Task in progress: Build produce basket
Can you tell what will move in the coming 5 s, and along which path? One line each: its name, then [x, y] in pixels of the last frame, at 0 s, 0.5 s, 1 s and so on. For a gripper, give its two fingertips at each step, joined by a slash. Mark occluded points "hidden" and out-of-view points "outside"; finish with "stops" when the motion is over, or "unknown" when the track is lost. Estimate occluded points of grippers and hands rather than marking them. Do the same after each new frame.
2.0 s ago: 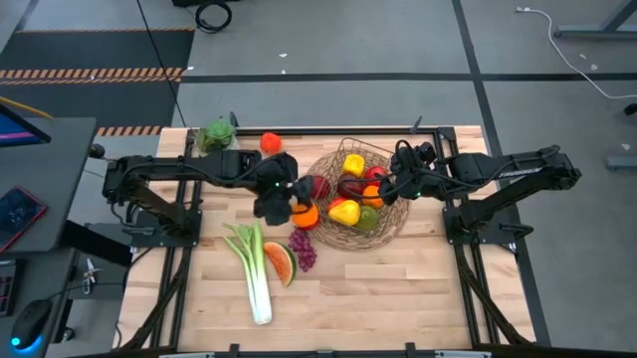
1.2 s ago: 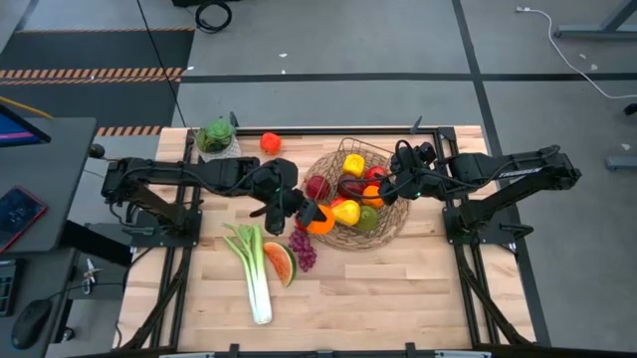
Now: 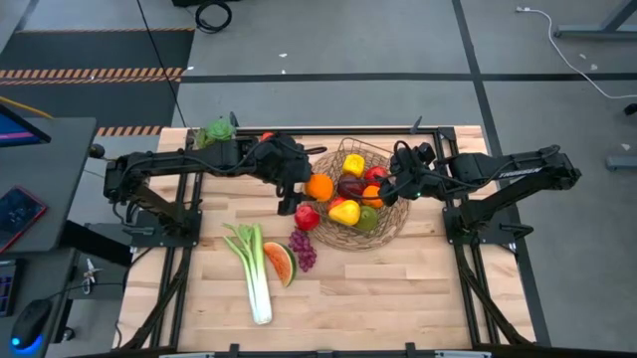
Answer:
large orange: [318, 187] [330, 179] [342, 172] [349, 165] stops
red-orange peach: [270, 143] [270, 143] [270, 143] [270, 143] [270, 143] [269, 144] [269, 144] [269, 146] [263, 171] [254, 200] [251, 211]
robot's left gripper: [317, 179]/[315, 198] [319, 168]/[320, 186] [336, 162]/[337, 180] [353, 161]/[354, 182] [327, 144]/[330, 164] [297, 136]/[303, 152] [275, 129]/[286, 143] [270, 133]/[281, 145] [272, 155]/[280, 168] [273, 174]/[277, 188] [264, 188]/[265, 201]
robot's right gripper: [375, 176]/[394, 157] [391, 178]/[410, 158] [390, 177]/[409, 157] [390, 179]/[408, 158] [389, 180]/[408, 160] [387, 184]/[405, 163] [382, 185]/[399, 163] [381, 185]/[397, 162] [380, 187]/[396, 164] [379, 188]/[395, 165] [376, 191]/[392, 167]

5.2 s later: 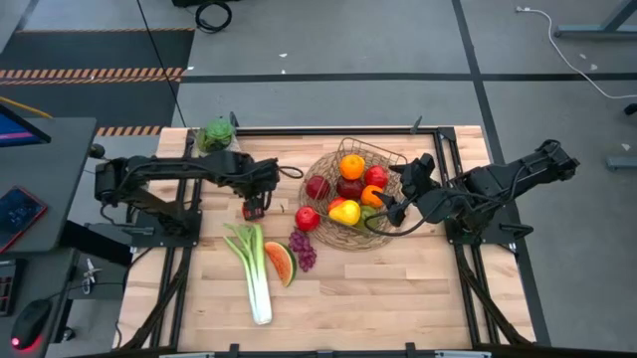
robot's left gripper: [257, 188]/[259, 203] [249, 194]/[249, 214] [252, 198]/[245, 216] [256, 202]/[250, 221] [255, 200]/[250, 219] [255, 199]/[246, 217] [251, 199]/[239, 214] [247, 206]/[230, 215] [252, 208]/[237, 215] stops
robot's right gripper: [373, 191]/[389, 167] [365, 198]/[379, 173] [363, 198]/[377, 173] [361, 196]/[375, 170] [361, 197]/[374, 171] [360, 197]/[374, 171] [359, 197]/[372, 171] [357, 204]/[369, 177] [357, 205]/[369, 178] [353, 209]/[365, 182] [353, 209]/[364, 182]

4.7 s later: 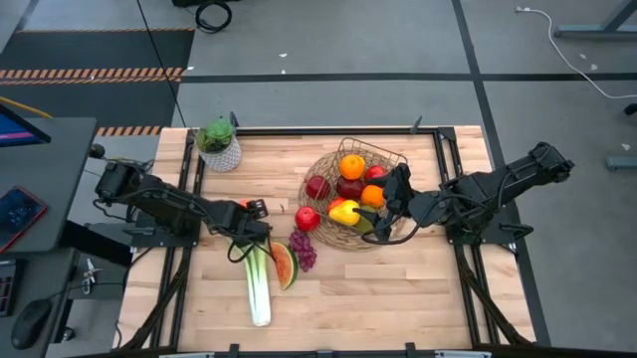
red-orange peach: [246, 210] [252, 211] [259, 212] hidden [289, 228] [296, 228] [307, 228] [316, 228] [335, 200] [336, 181] [339, 189]
robot's left gripper: [251, 210]/[234, 215] [256, 208]/[240, 216] [262, 207]/[249, 217] [272, 208]/[263, 223] [283, 220]/[279, 238] [297, 220]/[299, 238] [302, 224]/[307, 240] [311, 221]/[315, 238] [329, 193]/[333, 212] [333, 176]/[337, 193] [330, 176]/[334, 200]
robot's right gripper: [353, 209]/[364, 182] [353, 209]/[364, 182] [353, 209]/[364, 182] [353, 209]/[364, 182] [353, 212]/[364, 185] [355, 219]/[364, 190] [356, 223]/[365, 194] [356, 223]/[364, 194] [377, 226]/[385, 196] stops

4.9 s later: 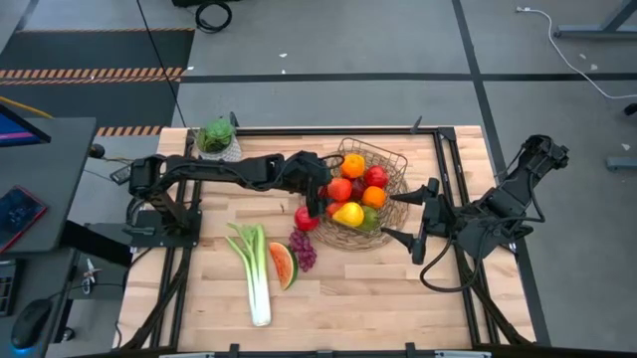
red pomegranate: [307, 218] [307, 218] [307, 218] [308, 218] [311, 219] [309, 215] [296, 205] [301, 199] [302, 197] [312, 205] [324, 215]
robot's left gripper: [333, 178]/[337, 201] [295, 189]/[300, 211] [297, 203]/[302, 224] [305, 207]/[310, 227] [309, 206]/[314, 227] [310, 203]/[314, 221] [298, 191]/[307, 208] [297, 186]/[310, 196] [301, 183]/[313, 193] [314, 174]/[324, 187] [335, 195]/[329, 218]

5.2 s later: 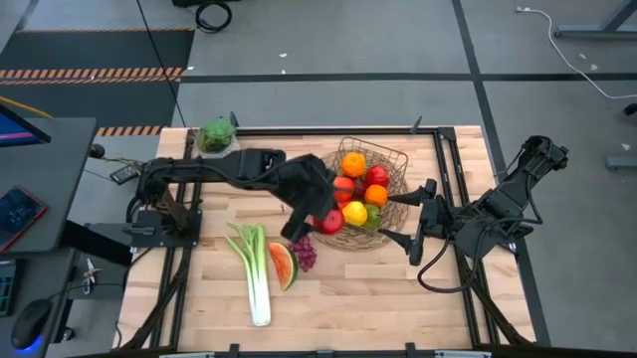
red pomegranate: [328, 219] [336, 221] [343, 223] [352, 224] [356, 227] [339, 238] [323, 250] [318, 248] [330, 226] [343, 203] [356, 174]
robot's left gripper: [338, 208]/[325, 230] [344, 225]/[324, 238] [350, 220]/[330, 232] [351, 225]/[332, 228] [364, 229]/[347, 231] [364, 231]/[348, 234] [324, 250]/[305, 242] [315, 259]/[294, 255] [327, 226]/[299, 239] [346, 192]/[325, 211] [353, 152]/[361, 163]
robot's right gripper: [379, 229]/[387, 198] [379, 229]/[387, 198] [379, 229]/[387, 198] [385, 225]/[394, 195] [386, 230]/[394, 201] [385, 235]/[392, 207] [384, 237]/[391, 208] stops

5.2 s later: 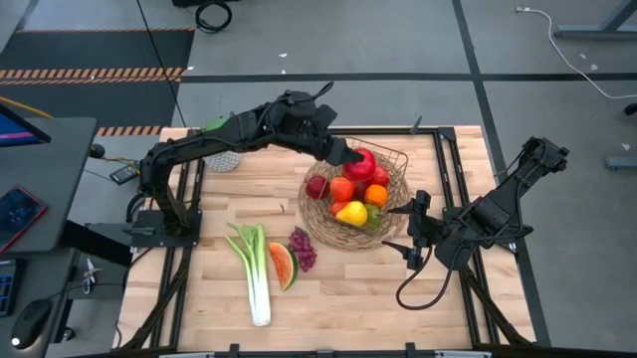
red pomegranate: [358, 164] [358, 156] [357, 166] [356, 175] [362, 176] [368, 178] [374, 179] [378, 179] [382, 179] stops
robot's left gripper: [352, 152]/[362, 158] [350, 145]/[363, 151] [358, 152]/[366, 171] [357, 162]/[362, 182] [359, 164]/[365, 184] [367, 178]/[368, 199] [375, 170]/[376, 191] [385, 167]/[386, 188] [386, 162]/[387, 185] [374, 172]/[371, 198] [346, 188]/[340, 216]
robot's right gripper: [383, 241]/[387, 212] [383, 242]/[387, 212] [382, 242]/[387, 212] [382, 243]/[386, 213] [382, 244]/[386, 214] [382, 244]/[385, 214] [381, 245]/[384, 214] [389, 244]/[390, 210] [406, 241]/[408, 207] [408, 245]/[409, 210] [407, 249]/[407, 214]

